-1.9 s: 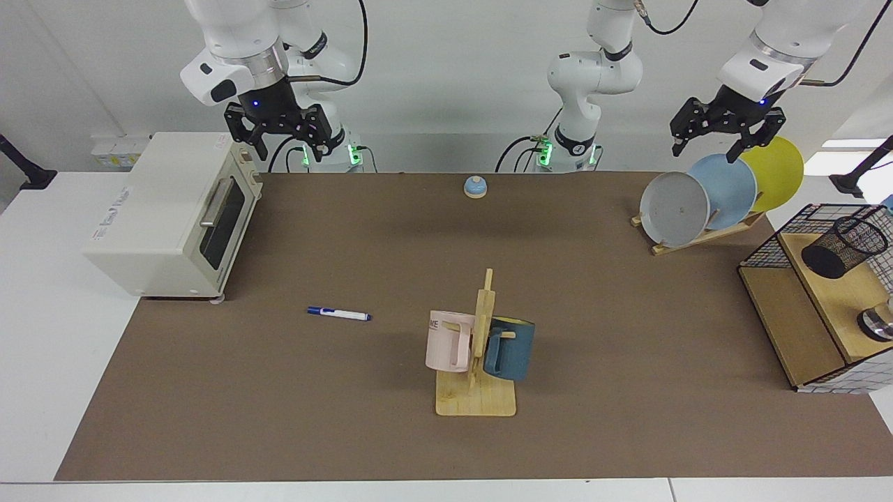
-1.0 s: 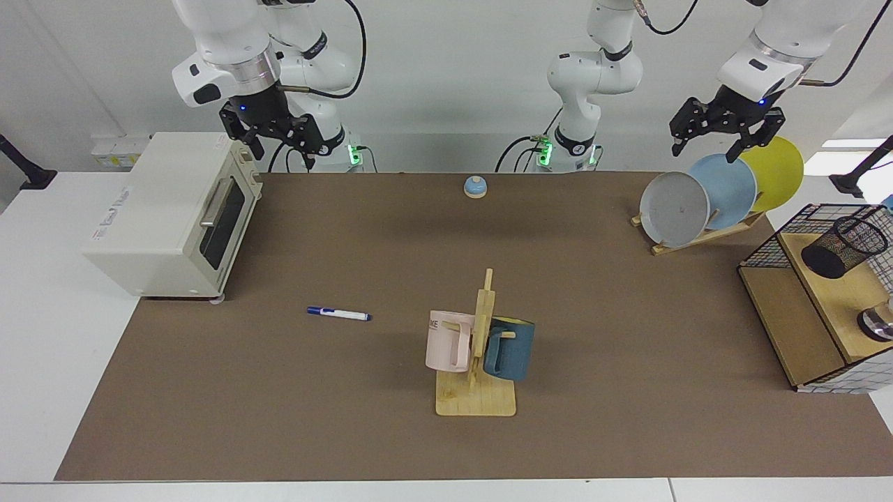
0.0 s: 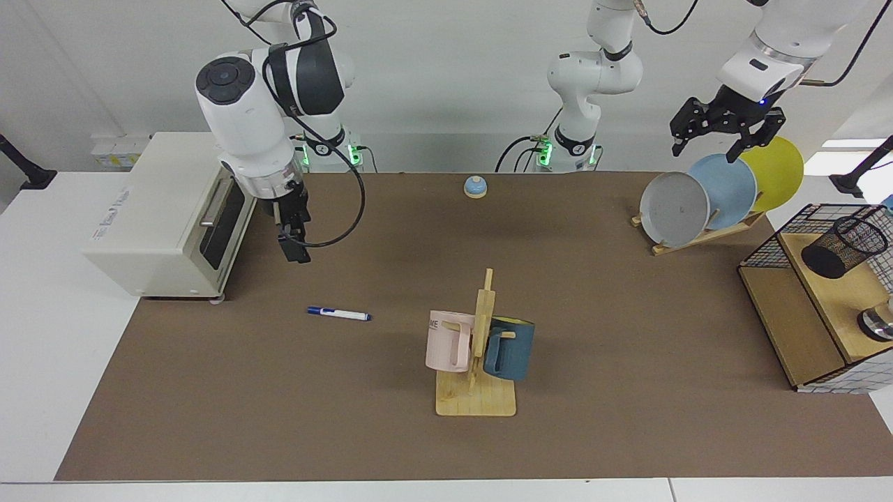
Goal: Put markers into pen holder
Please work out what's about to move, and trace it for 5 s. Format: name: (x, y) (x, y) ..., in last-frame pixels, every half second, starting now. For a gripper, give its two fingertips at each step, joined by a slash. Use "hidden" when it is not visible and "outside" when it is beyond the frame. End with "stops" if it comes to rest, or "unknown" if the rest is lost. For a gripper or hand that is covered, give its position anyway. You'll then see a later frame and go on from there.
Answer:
blue and white marker: (339, 314) (339, 314) (339, 314) (339, 314) (339, 314) (339, 314) (336, 311) (322, 267) (343, 220) (392, 193) (431, 187)
robot's left gripper: (677, 153)/(728, 159) (680, 153)/(731, 159) (678, 152)/(728, 157) (676, 151)/(726, 156) (675, 150)/(725, 155) (675, 149)/(725, 155) (675, 149)/(724, 155) (674, 149)/(724, 155) (670, 149)/(720, 155) (624, 144)/(667, 168) (589, 153)/(608, 187)
robot's right gripper: (306, 223)/(306, 261) (320, 266)/(317, 303) (331, 292)/(328, 327) (329, 304)/(326, 337) (332, 304)/(328, 335) (332, 305)/(330, 325) (328, 312)/(327, 317) (314, 269)/(314, 275) (326, 214)/(326, 220) (388, 194)/(388, 200) (422, 189)/(422, 194)

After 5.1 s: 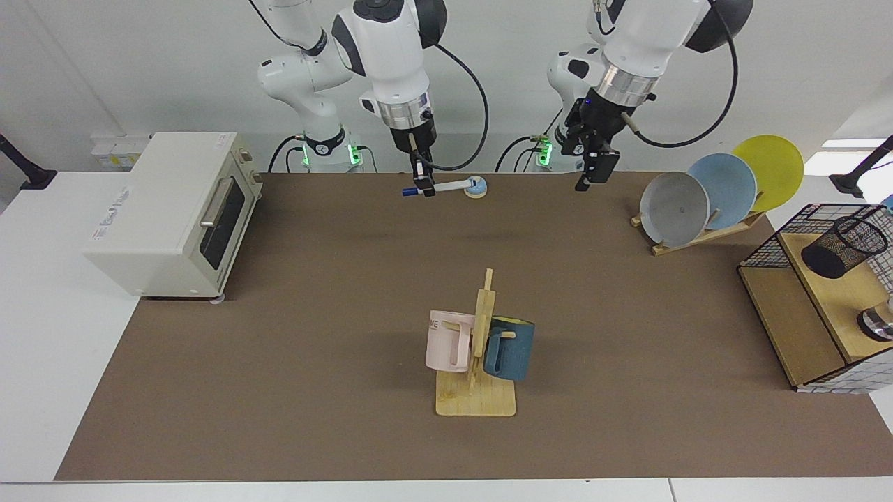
blue and white marker: (440, 187) (481, 185) (487, 184) (487, 184) (489, 185) (490, 186) (490, 187) (494, 189) (511, 195) (561, 197) (609, 194)
robot's left gripper: (565, 156)/(579, 190) (526, 160)/(534, 192) (503, 165)/(511, 196) (503, 171)/(510, 198) (499, 173)/(505, 195) (497, 181)/(502, 195) (498, 186)/(500, 191) (502, 188)/(504, 193) (522, 192)/(524, 198) (575, 189)/(579, 194) (624, 180)/(630, 185)
robot's right gripper: (431, 189)/(431, 194) (474, 188)/(475, 193) (477, 186)/(478, 191) (478, 187)/(479, 192) (483, 189)/(484, 194) (484, 189)/(485, 194) (484, 190)/(485, 195) (484, 189)/(486, 199) (447, 183)/(459, 211) (322, 175)/(353, 196) (272, 178)/(315, 189)

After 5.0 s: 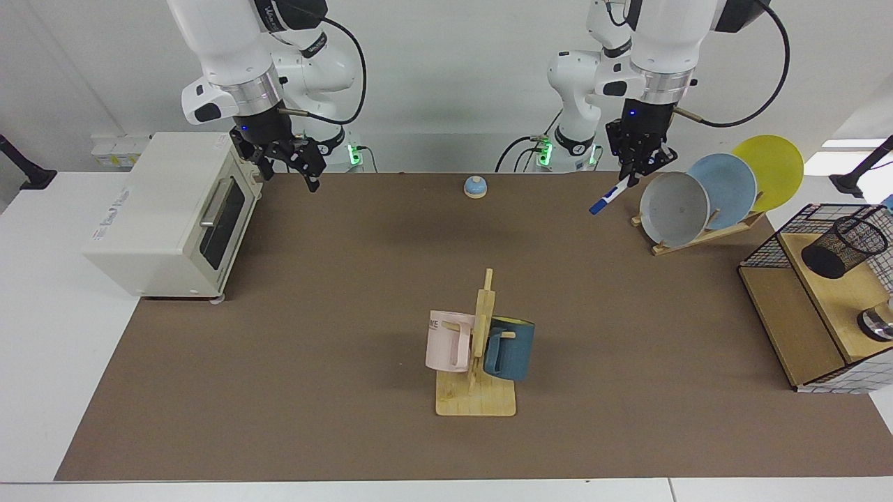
blue and white marker: (611, 194) (677, 184) (738, 174) (797, 162) (845, 176) (881, 195) (890, 207) (887, 213) (878, 217) (861, 223) (853, 225)
robot's left gripper: (627, 180)/(633, 184) (690, 165)/(698, 168) (755, 153)/(764, 157) (825, 134)/(834, 138) (892, 151)/outside outside outside outside outside (882, 211)/(886, 219) (870, 213)/(874, 220)
robot's right gripper: (272, 178)/(314, 188) (266, 164)/(312, 171) (259, 170)/(307, 177) (263, 169)/(312, 175) (265, 167)/(314, 173) stops

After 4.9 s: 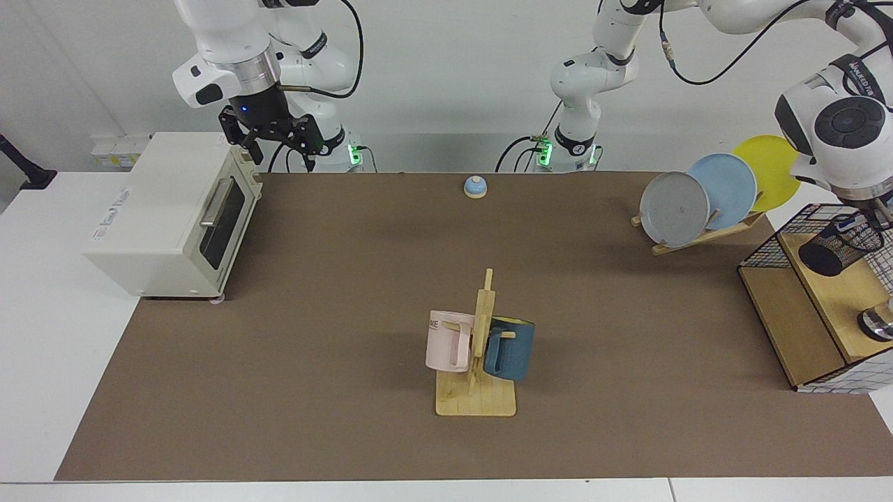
blue and white marker: (854, 224) (850, 226) (851, 227) (855, 228) (857, 229) (857, 229) (859, 234) (863, 240) stops
robot's left gripper: (873, 212)/(878, 219) (867, 217)/(872, 224) (875, 218)/(879, 225) (882, 218)/(887, 225) (883, 219)/(888, 225) (883, 219)/(887, 226) (879, 215)/(891, 232) (890, 204)/outside (874, 177)/outside (810, 150)/(866, 172) (745, 160)/(804, 174)

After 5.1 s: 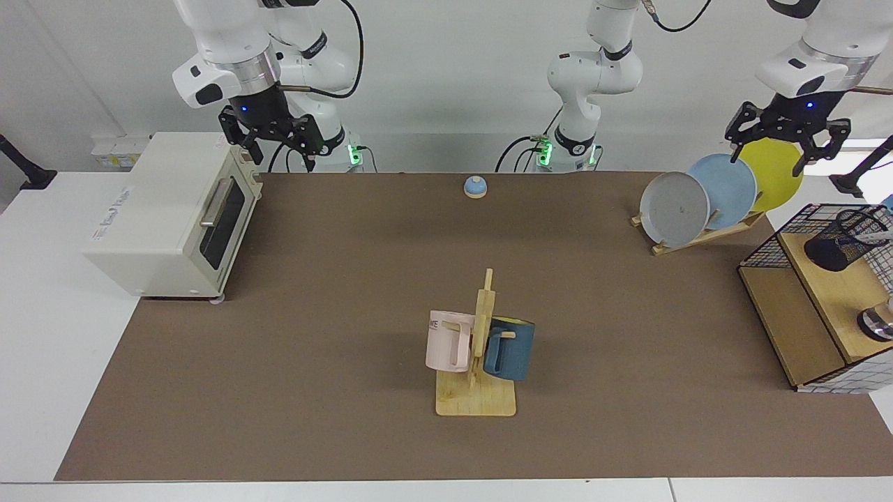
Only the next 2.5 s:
robot's left gripper: (738, 161)/(796, 173) (706, 158)/(759, 167) (705, 159)/(759, 166) (707, 162)/(762, 169) (683, 173)/(736, 182) (677, 167)/(729, 176)

